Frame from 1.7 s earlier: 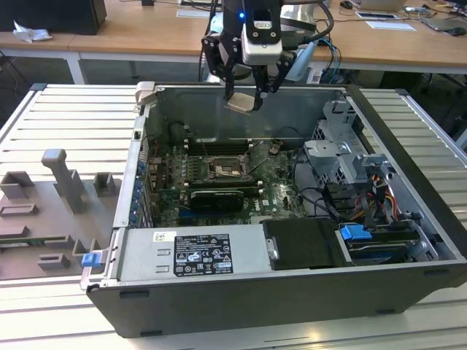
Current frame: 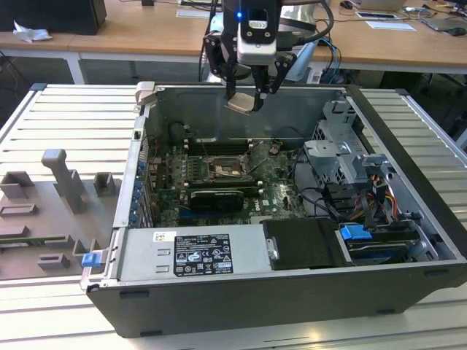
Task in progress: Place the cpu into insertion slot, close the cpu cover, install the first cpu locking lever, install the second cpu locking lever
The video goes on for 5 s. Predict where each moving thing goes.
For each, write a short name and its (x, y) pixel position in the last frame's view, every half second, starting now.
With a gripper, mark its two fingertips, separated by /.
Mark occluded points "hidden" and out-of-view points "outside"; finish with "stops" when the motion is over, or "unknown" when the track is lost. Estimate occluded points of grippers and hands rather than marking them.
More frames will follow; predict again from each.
silver CPU chip: (241, 104) (241, 104) (242, 104) (242, 104) (242, 105) (242, 106) (242, 107) (242, 109) (242, 111) stops
gripper: (255, 111)/(232, 102) (255, 111)/(232, 102) (255, 111)/(233, 102) (255, 112)/(233, 102) (255, 114)/(234, 103) (255, 115)/(234, 103) (255, 116)/(235, 104) (255, 117)/(236, 105) (254, 120)/(236, 108) stops

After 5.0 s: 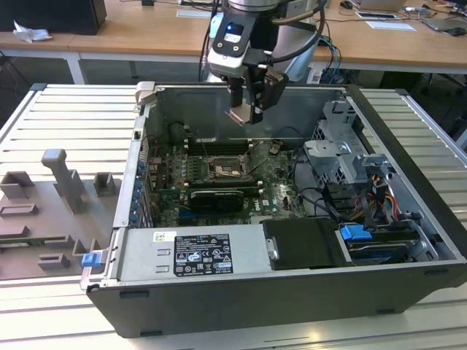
silver CPU chip: (242, 114) (243, 116) (243, 117) (243, 120) (242, 122) (242, 124) (241, 127) (241, 130) (240, 133) (240, 135) (240, 137)
gripper: (254, 124)/(237, 111) (253, 126)/(239, 112) (253, 128)/(240, 113) (252, 130)/(240, 115) (252, 132)/(240, 117) (252, 135)/(240, 120) (251, 138)/(239, 123) (250, 142)/(239, 127) (250, 143)/(239, 128) stops

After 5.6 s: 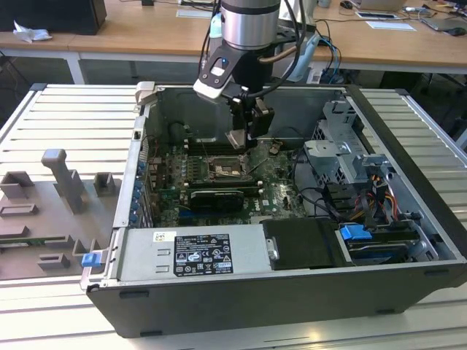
silver CPU chip: (239, 139) (239, 141) (238, 144) (238, 145) (238, 147) (237, 148) (237, 148) (236, 148) (236, 150) stops
gripper: (249, 149)/(239, 134) (248, 152)/(238, 137) (247, 154)/(237, 139) (247, 155)/(237, 140) (247, 157)/(237, 142) (247, 158)/(237, 143) (246, 158)/(237, 143) stops

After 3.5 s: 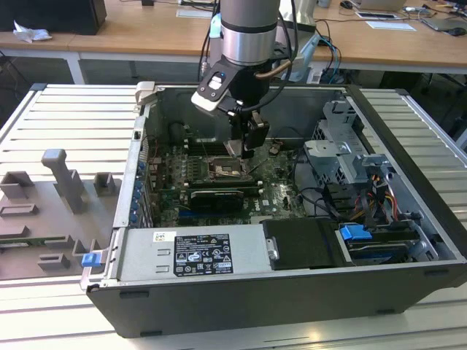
silver CPU chip: (236, 148) (236, 150) (236, 151) (236, 153) (236, 154) (233, 156) (228, 158) (225, 160) stops
gripper: (246, 159)/(237, 143) (246, 159)/(237, 144) (246, 160)/(237, 145) (245, 161)/(238, 146) (244, 165)/(238, 150) (242, 168)/(238, 152) (237, 169)/(233, 153) (231, 170)/(227, 154) stops

